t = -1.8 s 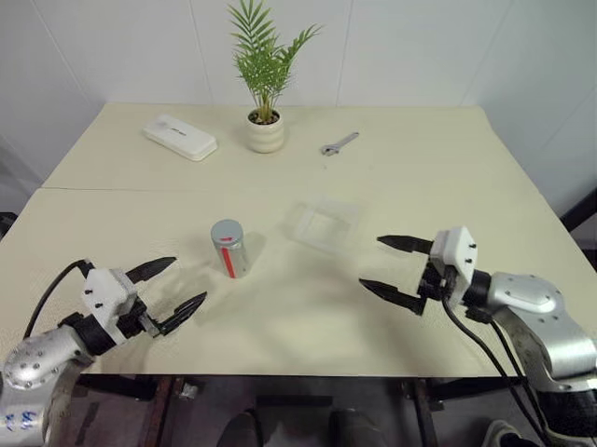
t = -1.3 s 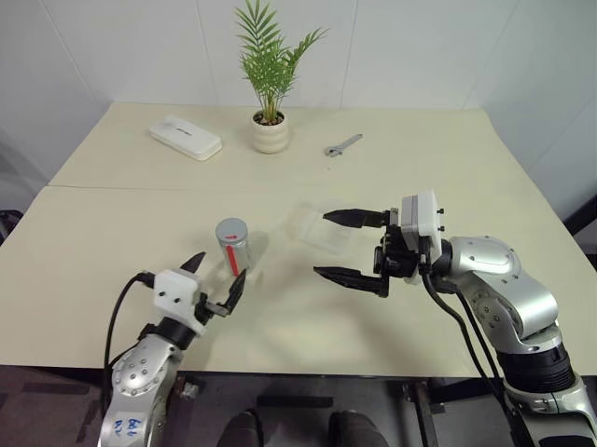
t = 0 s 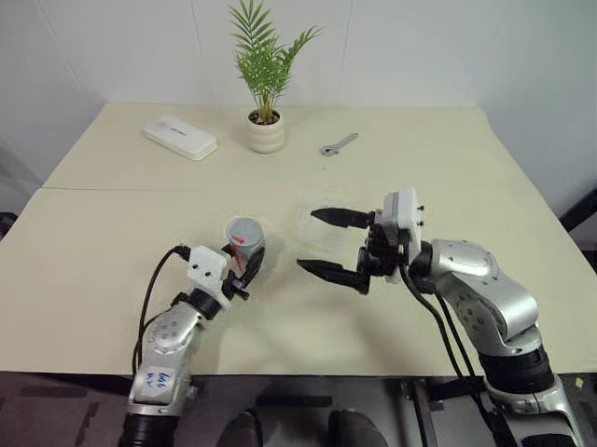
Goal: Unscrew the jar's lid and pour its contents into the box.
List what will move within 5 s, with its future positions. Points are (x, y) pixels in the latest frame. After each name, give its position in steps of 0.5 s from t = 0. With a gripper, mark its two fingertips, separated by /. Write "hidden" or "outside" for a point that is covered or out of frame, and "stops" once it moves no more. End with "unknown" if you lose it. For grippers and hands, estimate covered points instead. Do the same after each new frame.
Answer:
silver jar with red stripe: (245, 250) (257, 252) (264, 252) (267, 255) (270, 258) (267, 251) (265, 238) (270, 237) (271, 239) (271, 237) (275, 231)
gray lid with red arrow: (243, 233) (254, 233) (261, 231) (268, 233) (276, 235) (269, 226) (261, 211) (267, 209) (274, 211) (275, 207) (279, 199)
left gripper: (234, 242)/(264, 247) (246, 241)/(272, 254) (255, 241)/(279, 257) (261, 241)/(281, 263) (268, 241)/(282, 268) (262, 235)/(280, 258) (253, 226)/(278, 244) (257, 225)/(282, 242) (262, 223)/(283, 242) (262, 218)/(281, 238) (266, 213)/(286, 232)
right gripper: (310, 213)/(297, 261) (284, 207)/(265, 247) (265, 207)/(243, 243) (264, 211)/(256, 248) (263, 216)/(269, 252) (258, 200)/(259, 240) (250, 179)/(240, 223) (246, 181)/(234, 223) (274, 172)/(263, 210) (300, 167)/(291, 199) (272, 166)/(264, 200)

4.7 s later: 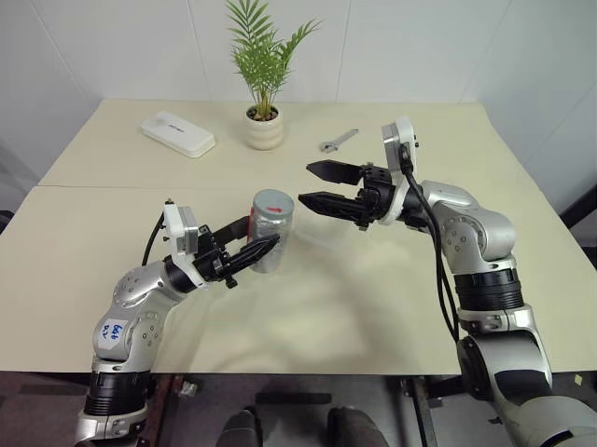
silver jar with red stripe: (270, 235) (279, 228) (285, 229) stops
gray lid with red arrow: (273, 205) (283, 196) (289, 195) stops
left gripper: (261, 216)/(280, 236) (269, 211)/(290, 229) (274, 210)/(296, 227) stops
right gripper: (306, 167)/(298, 197) (250, 166)/(242, 203) (265, 170)/(260, 207) (300, 175)/(296, 203) (318, 179)/(318, 204) (285, 176)/(287, 209) (258, 169)/(257, 203) (271, 168)/(268, 199) (282, 166)/(281, 197) (274, 163)/(273, 194) (262, 171)/(261, 202)

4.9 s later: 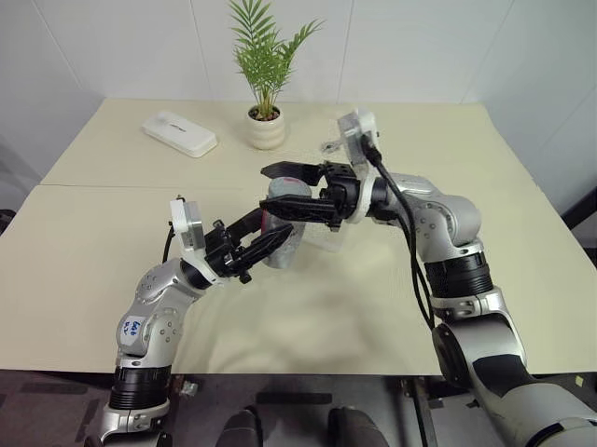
silver jar with red stripe: (284, 226) (282, 225) (280, 223) (281, 225) (282, 225) (279, 223) (270, 226) (267, 222) (271, 208) (285, 196) (300, 184)
gray lid with red arrow: (289, 192) (287, 190) (286, 188) (287, 190) (287, 191) (283, 179) (346, 181) (396, 216) (402, 253) (409, 256) (416, 258)
left gripper: (272, 207)/(293, 224) (271, 205)/(292, 223) (269, 203)/(290, 221) (270, 205)/(291, 224) (271, 206)/(291, 224) (267, 202)/(288, 221) (258, 206)/(280, 226) (255, 202)/(276, 222) (259, 189)/(280, 208) (281, 181)/(290, 198) (303, 173)/(300, 189)
right gripper: (260, 171)/(259, 203) (267, 168)/(265, 198) (277, 166)/(276, 195) (283, 169)/(285, 196) (282, 172)/(285, 198) (274, 166)/(279, 184) (340, 172)/(336, 185) (400, 203)/(382, 218) (428, 233)/(401, 249) (410, 224)/(384, 244) (393, 216)/(367, 239)

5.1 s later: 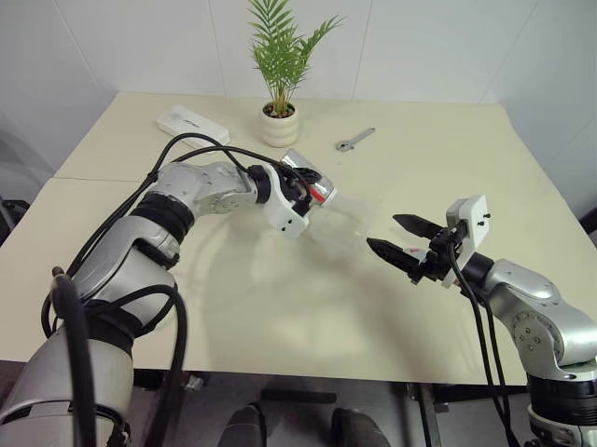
silver jar with red stripe: (308, 179) (323, 175) (306, 162) (292, 157) (290, 174) (293, 171) (291, 158) (290, 144) (155, 118) (107, 202) (118, 235)
gray lid with red arrow: (416, 258) (413, 256) (411, 255) (407, 252) (406, 251) (405, 251) (403, 251) (401, 251) (396, 248) stops
left gripper: (320, 174)/(312, 186) (337, 176)/(324, 186) (307, 149)/(316, 169) (284, 142)/(302, 154) (289, 159)/(294, 174) (300, 160)/(298, 178) (297, 146)/(298, 168) (294, 133)/(298, 158) (136, 109)/(166, 108) (88, 197)/(117, 190) (99, 227)/(127, 223)
right gripper: (393, 217)/(366, 238) (389, 218)/(363, 237) (387, 219)/(360, 237) (385, 219)/(359, 238) (381, 221)/(356, 241) (379, 222)/(354, 244) (377, 223)/(353, 246) (375, 224)/(353, 247) (373, 223)/(354, 252) (363, 220)/(347, 252) (357, 219)/(341, 251)

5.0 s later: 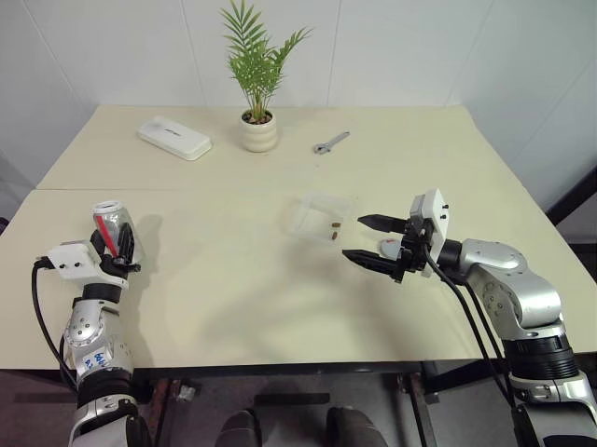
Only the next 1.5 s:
silver jar with red stripe: (118, 235) (116, 238) (113, 241) (107, 249)
left gripper: (99, 227)/(127, 223) (102, 242)/(139, 248) (106, 256)/(151, 273) (135, 263)/(173, 299)
right gripper: (357, 219)/(341, 251) (356, 226)/(343, 260) (355, 233)/(345, 268) (354, 236)/(349, 274)

